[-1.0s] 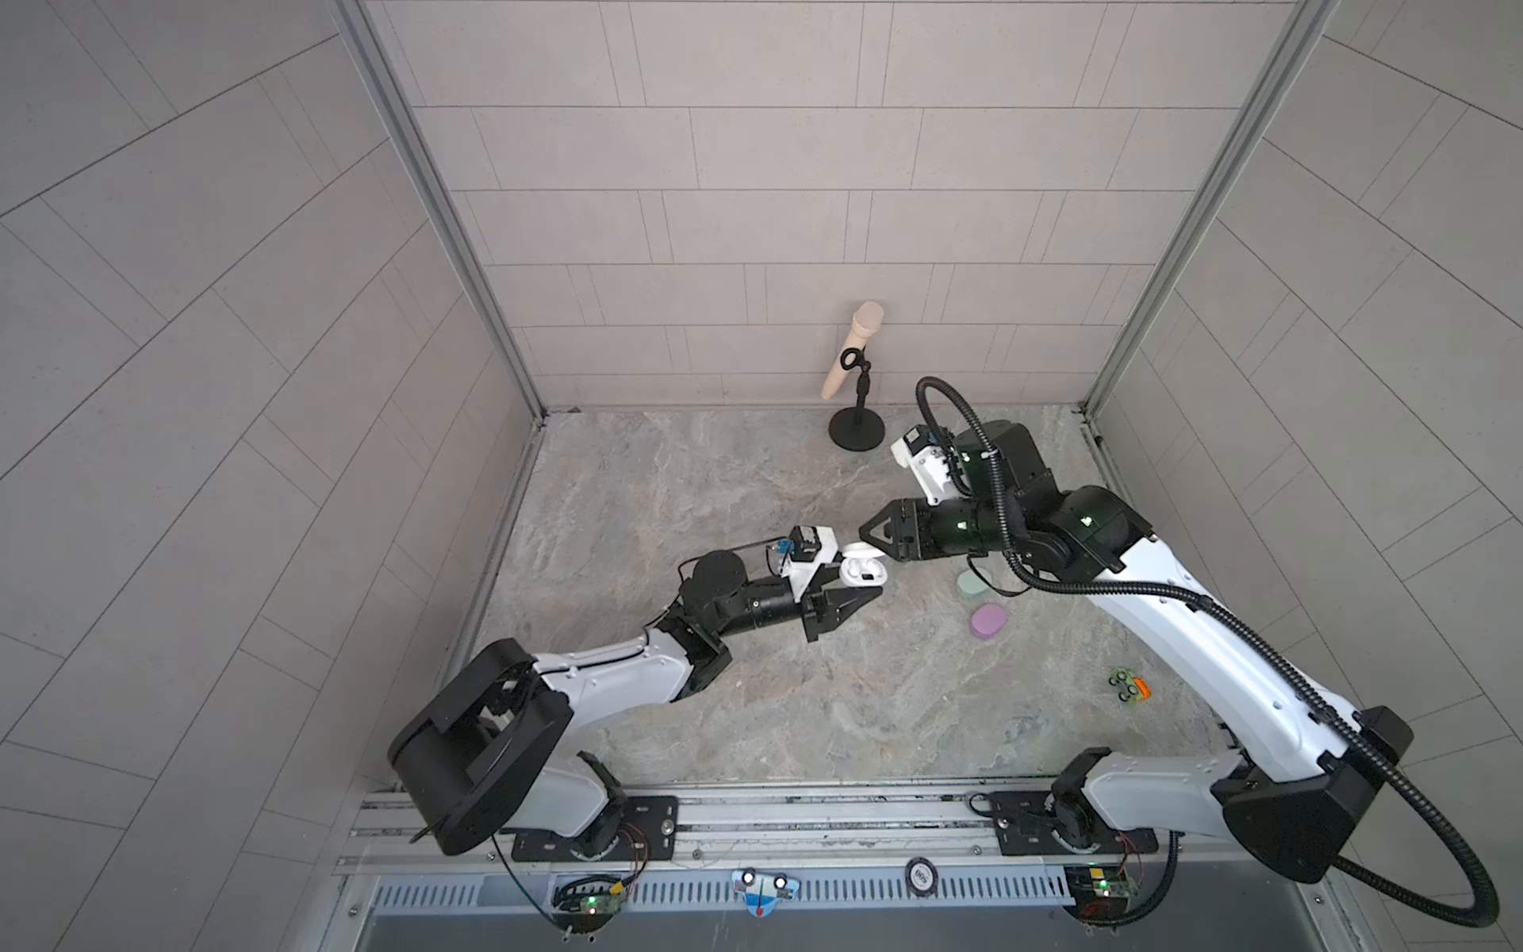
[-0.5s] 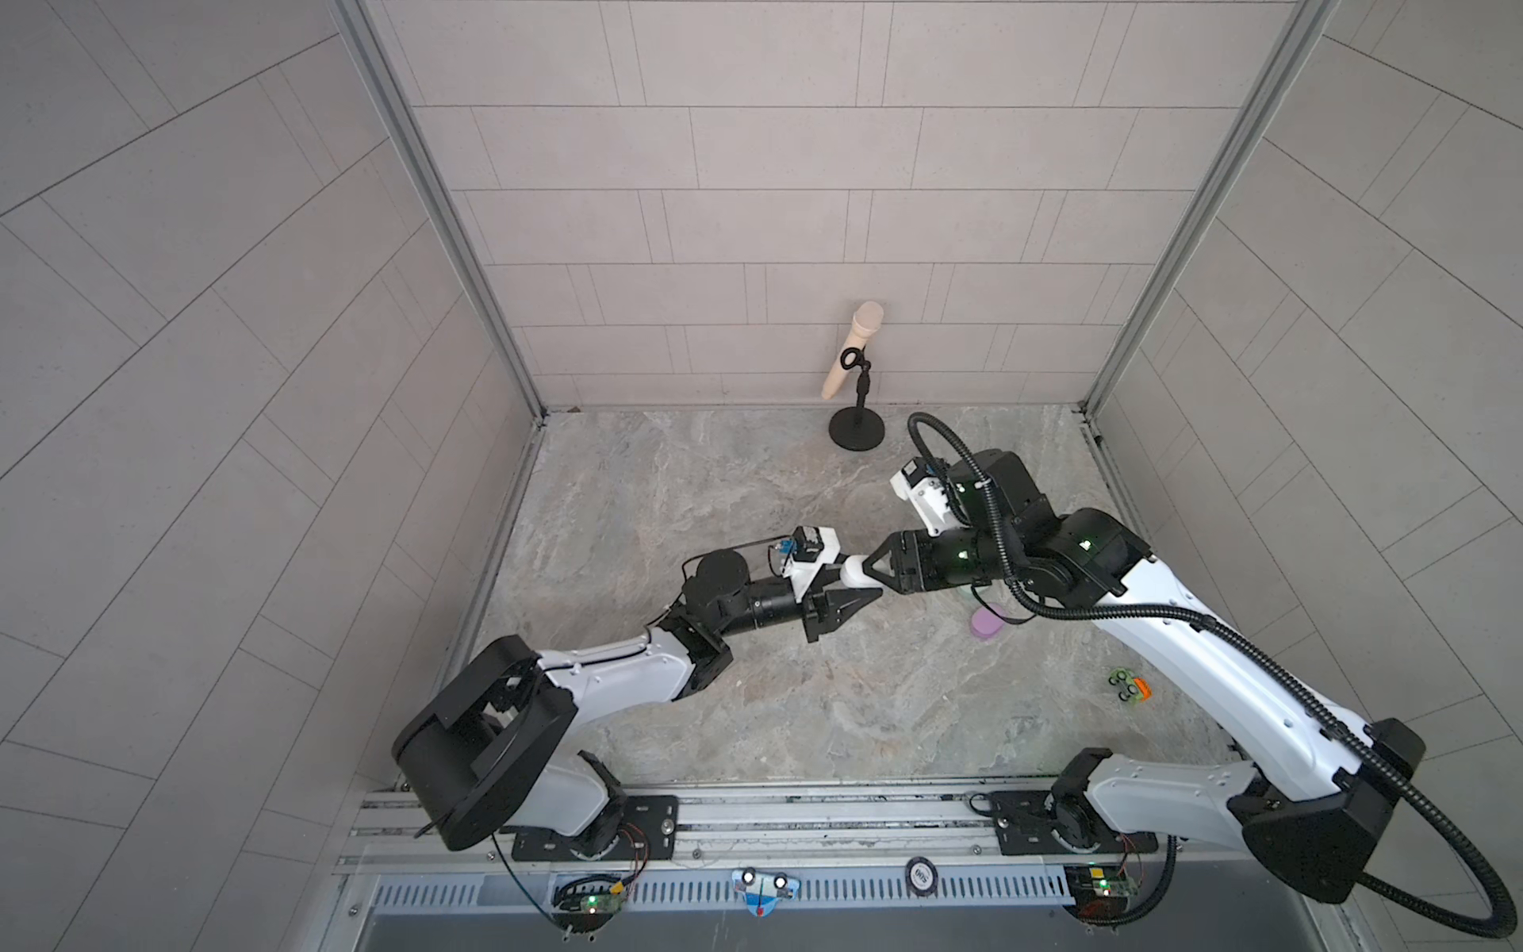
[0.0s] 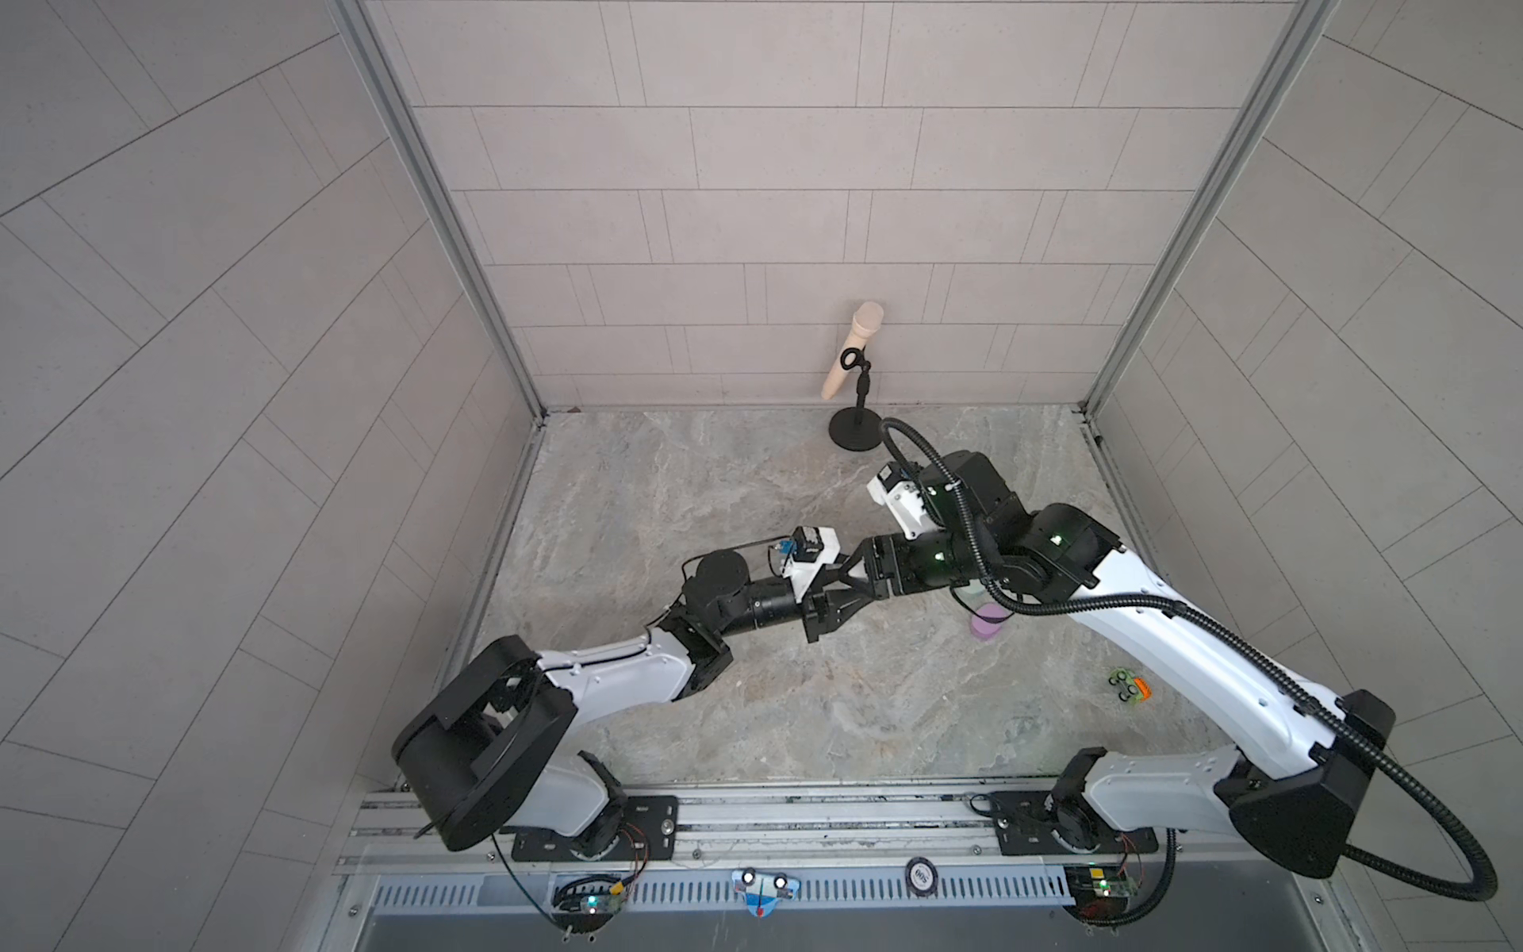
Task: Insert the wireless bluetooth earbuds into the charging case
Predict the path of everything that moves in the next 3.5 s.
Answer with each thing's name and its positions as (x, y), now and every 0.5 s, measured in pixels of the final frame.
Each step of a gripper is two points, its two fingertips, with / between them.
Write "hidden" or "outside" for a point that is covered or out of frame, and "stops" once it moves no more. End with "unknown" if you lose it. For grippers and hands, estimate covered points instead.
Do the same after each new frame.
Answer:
white earbud charging case: (859, 571) (859, 571) hidden hidden hidden (952, 631) stops
left gripper: (878, 590)/(864, 559) (875, 599)/(856, 562) (868, 619)/(835, 570) (857, 614)/(815, 564) (847, 606)/(802, 558) (761, 552)/(704, 524) (696, 526)/(631, 515) (666, 526)/(597, 526)
right gripper: (850, 583)/(847, 555) (856, 581)/(854, 558) (890, 581)/(890, 561) (922, 630)/(920, 602) (922, 646)/(920, 608) (938, 608)/(936, 566) (960, 584)/(959, 545) (978, 578)/(978, 545)

